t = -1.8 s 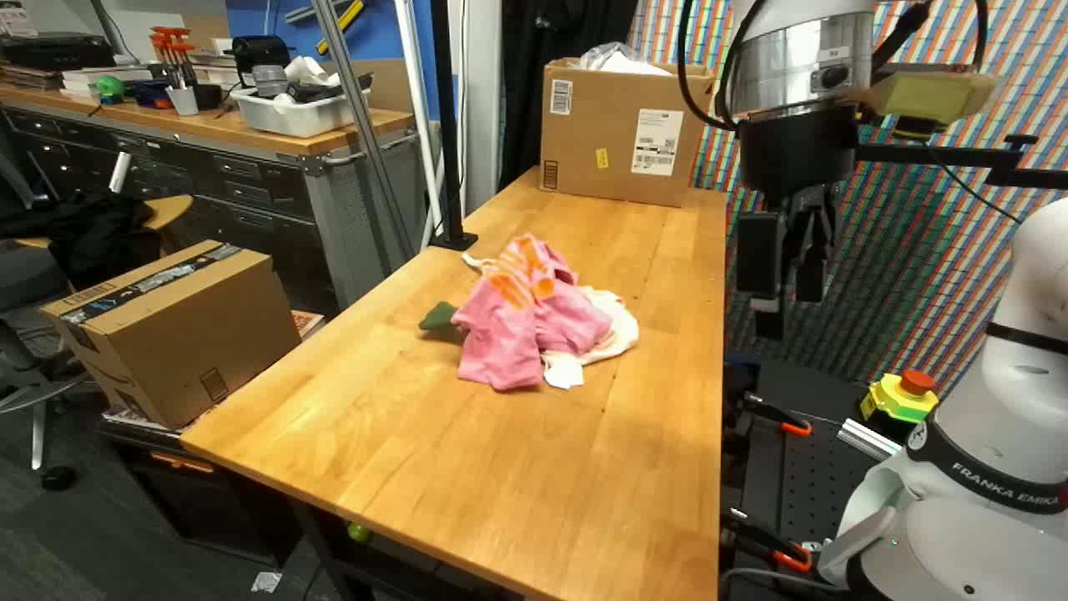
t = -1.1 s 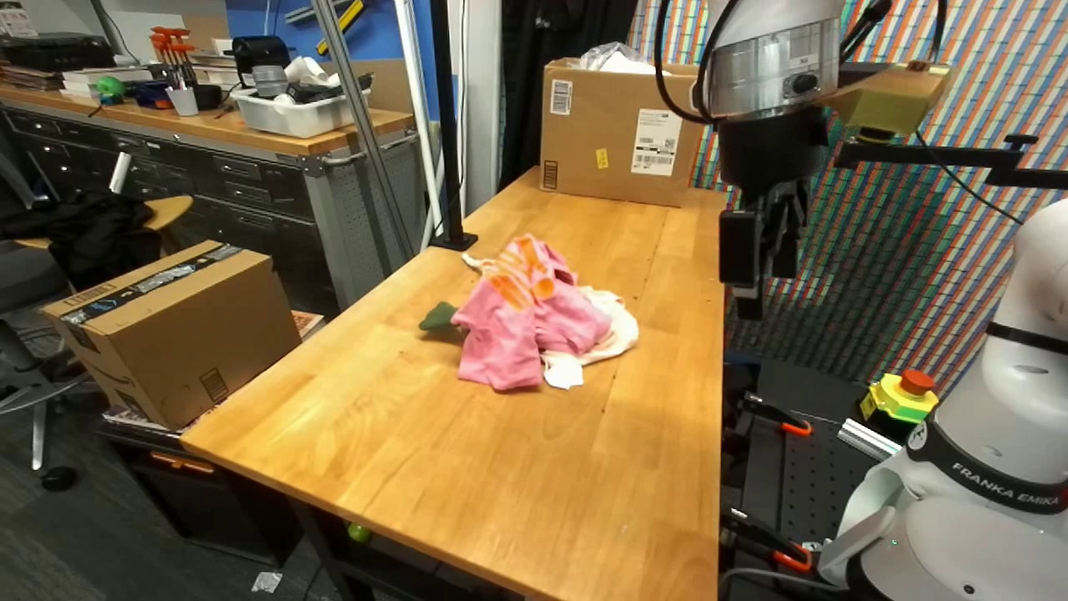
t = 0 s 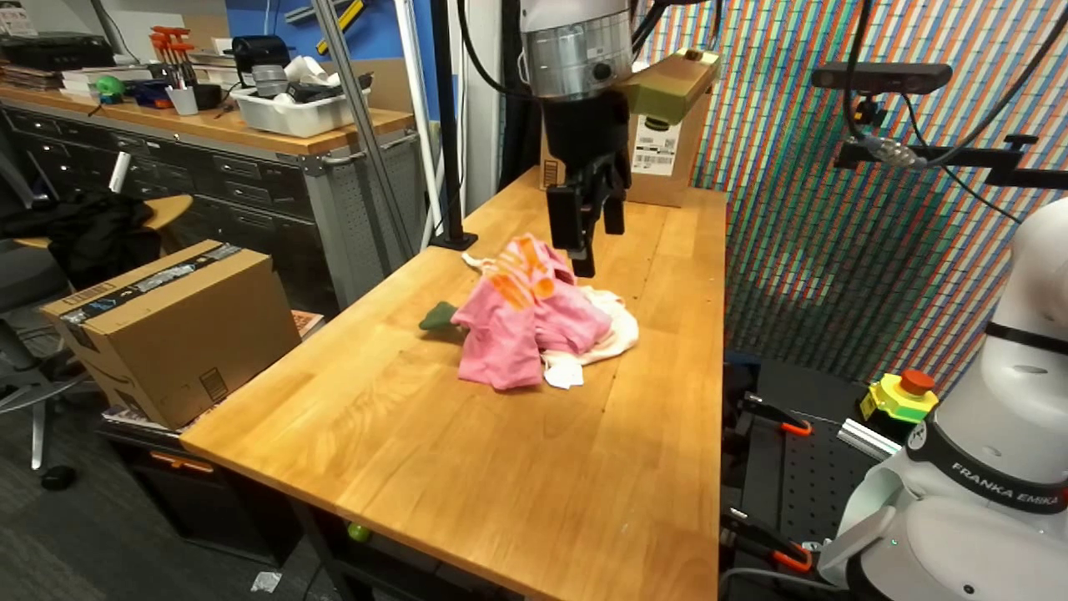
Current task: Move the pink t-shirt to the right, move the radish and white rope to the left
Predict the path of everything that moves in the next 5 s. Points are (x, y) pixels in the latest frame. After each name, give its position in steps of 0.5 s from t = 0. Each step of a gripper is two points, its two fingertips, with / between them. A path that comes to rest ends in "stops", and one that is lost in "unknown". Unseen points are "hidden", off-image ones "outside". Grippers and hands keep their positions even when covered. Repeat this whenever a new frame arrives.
pink t-shirt: (524, 314) (524, 314) (524, 314) (524, 314) (528, 313) (534, 309) (545, 301) (555, 282) (556, 239) (558, 204) (580, 176)
red plush radish with green leaves: (492, 304) (492, 304) (492, 304) (492, 304) (493, 305) (496, 304) (506, 299) (521, 283) (527, 241) (532, 205) (554, 179)
gripper: (615, 233)/(588, 273) (566, 234)/(541, 276) (545, 243)/(523, 283) (524, 261)/(506, 299) (524, 271)/(508, 308) (530, 277)/(518, 306) (536, 290)/(533, 297) (554, 267)/(553, 269) (561, 203)/(560, 206) (569, 167)/(567, 171) (585, 142)/(584, 145)

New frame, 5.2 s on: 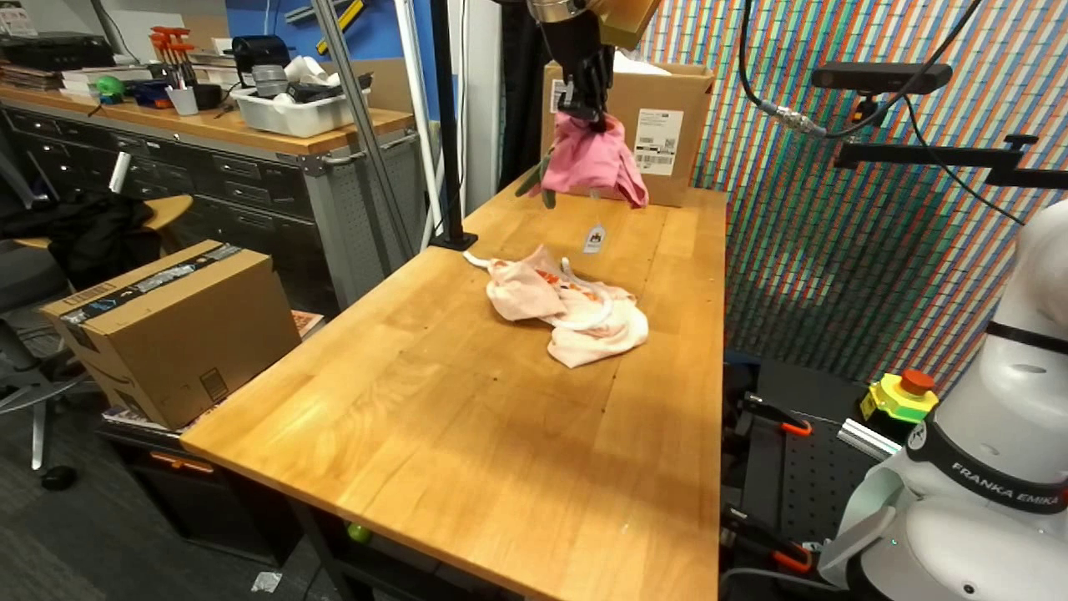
pink t-shirt: (592, 160) (616, 134) (627, 137) (631, 188) (631, 227) stops
red plush radish with green leaves: (567, 165) (594, 139) (606, 137) (607, 184) (604, 220) stops
gripper: (601, 125)/(600, 128) (627, 100)/(626, 103) (637, 105)/(636, 108) (643, 103)/(633, 118) (646, 91)/(625, 125) (643, 113)/(616, 145) (612, 143)/(591, 173) (588, 164)/(582, 192) (584, 188)/(593, 209) (585, 205)/(595, 223) (575, 213)/(581, 232)

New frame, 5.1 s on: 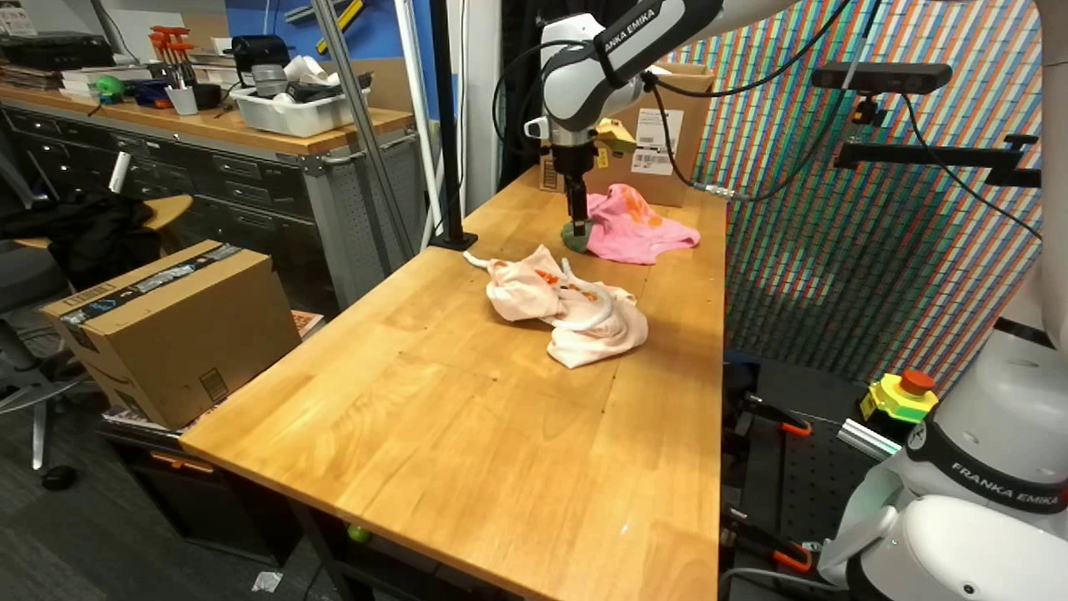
red plush radish with green leaves: (604, 220) (604, 220) (604, 220) (604, 220) (604, 220) (604, 220) (604, 220) (603, 220) (596, 210) (593, 190) (615, 175)
gripper: (574, 214)/(580, 234) (574, 221)/(579, 240) (580, 222)/(586, 241) (579, 231)/(585, 249) (572, 233)/(577, 251) (575, 234)/(579, 252) (576, 236)/(579, 248) (576, 239)/(576, 241) (566, 225)/(566, 227) (546, 177)/(545, 179) (571, 134)/(570, 137)

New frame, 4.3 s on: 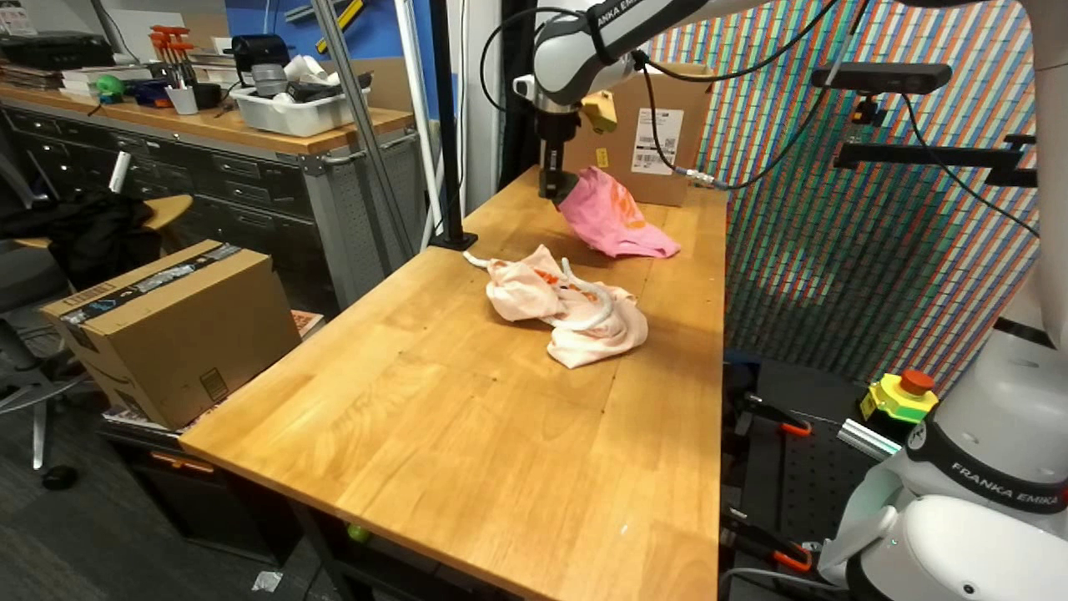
pink t-shirt: (612, 217) (620, 211) (627, 205) (635, 200) (645, 219) (651, 229) stops
red plush radish with green leaves: (586, 195) (608, 180) (630, 165) (651, 151) (661, 159) (651, 163) (619, 162) (588, 160) (541, 180) (502, 212) (448, 265)
gripper: (551, 195)/(551, 196) (555, 144)/(555, 146) (609, 128)/(608, 130) (639, 131)/(637, 134) (652, 138)/(650, 141) (640, 139)/(637, 141) (607, 134)/(605, 137) (570, 131)/(568, 134) (515, 156)/(513, 158) (462, 189)/(459, 191) (408, 240)/(405, 242)

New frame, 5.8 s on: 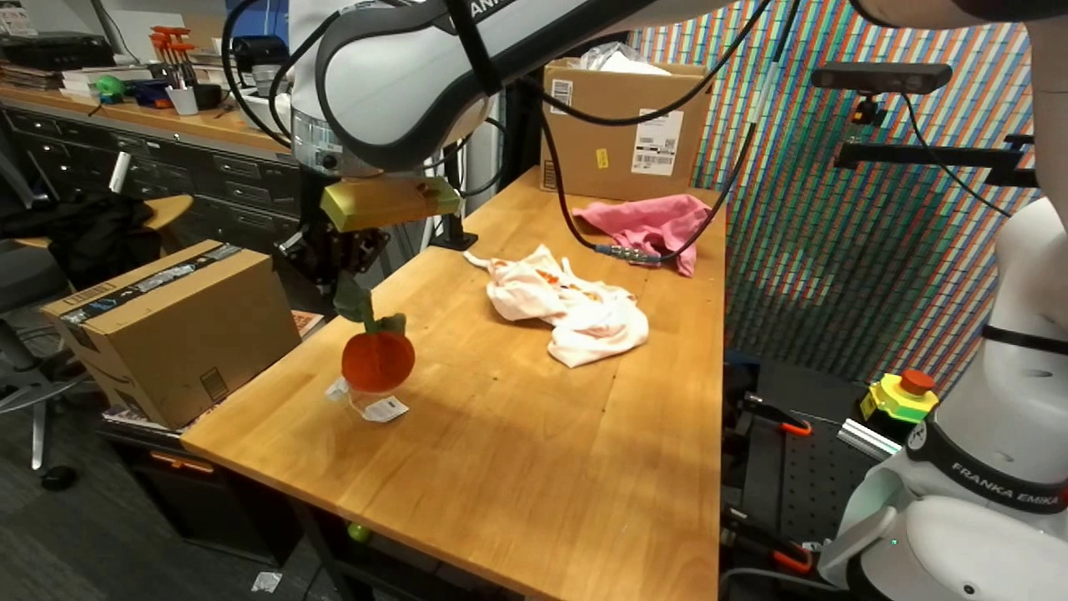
red plush radish with green leaves: (372, 342) (384, 378) (406, 396) (403, 388) (392, 389) stops
gripper: (338, 302)/(333, 303) (356, 352)/(351, 355) (368, 368)/(364, 372) (362, 356)/(354, 364) (389, 324)/(360, 359) (421, 259)/(387, 302) (481, 233)/(446, 270) (539, 246)/(496, 279) (579, 264)/(531, 293) (595, 280)/(550, 310) (600, 290)/(570, 325)

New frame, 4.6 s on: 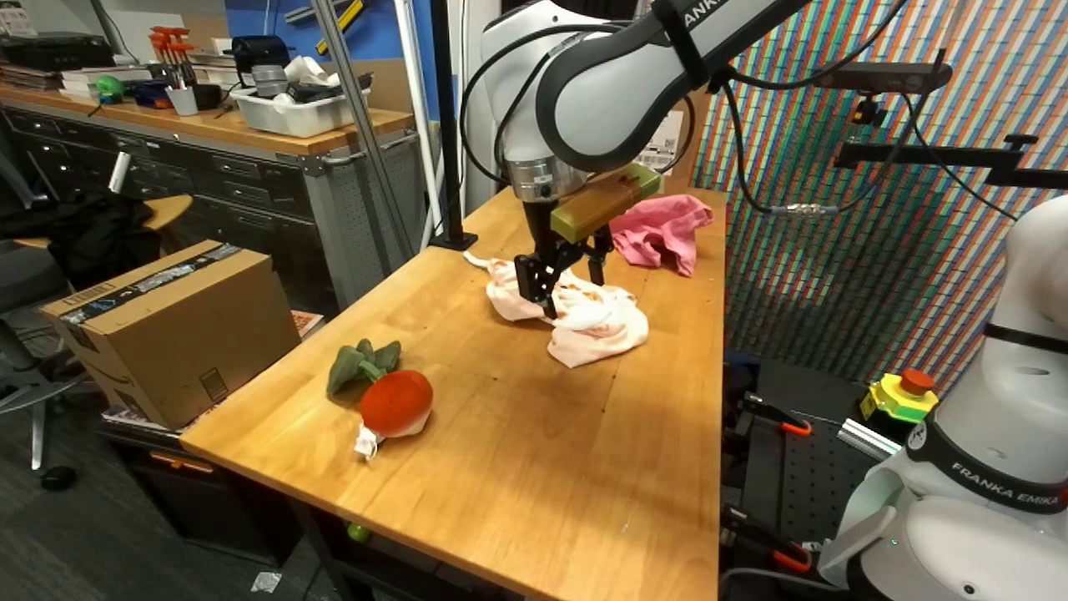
pale peach cloth: (569, 307) (569, 307) (569, 307) (569, 307) (569, 307) (569, 307) (569, 307) (569, 307) (565, 305) (557, 300) (549, 294)
white rope: (557, 294) (557, 294) (557, 294) (557, 294) (557, 294) (557, 294) (557, 294) (556, 294) (551, 289) (543, 280) (533, 268)
gripper: (596, 283)/(553, 314) (600, 291)/(574, 327) (598, 292)/(595, 330) (604, 305)/(612, 342) (588, 302)/(598, 340) (583, 312)/(594, 350) (579, 310)/(590, 347) (577, 312)/(586, 342) (580, 326)/(583, 334) (576, 318)/(578, 322) (563, 271)/(564, 275)

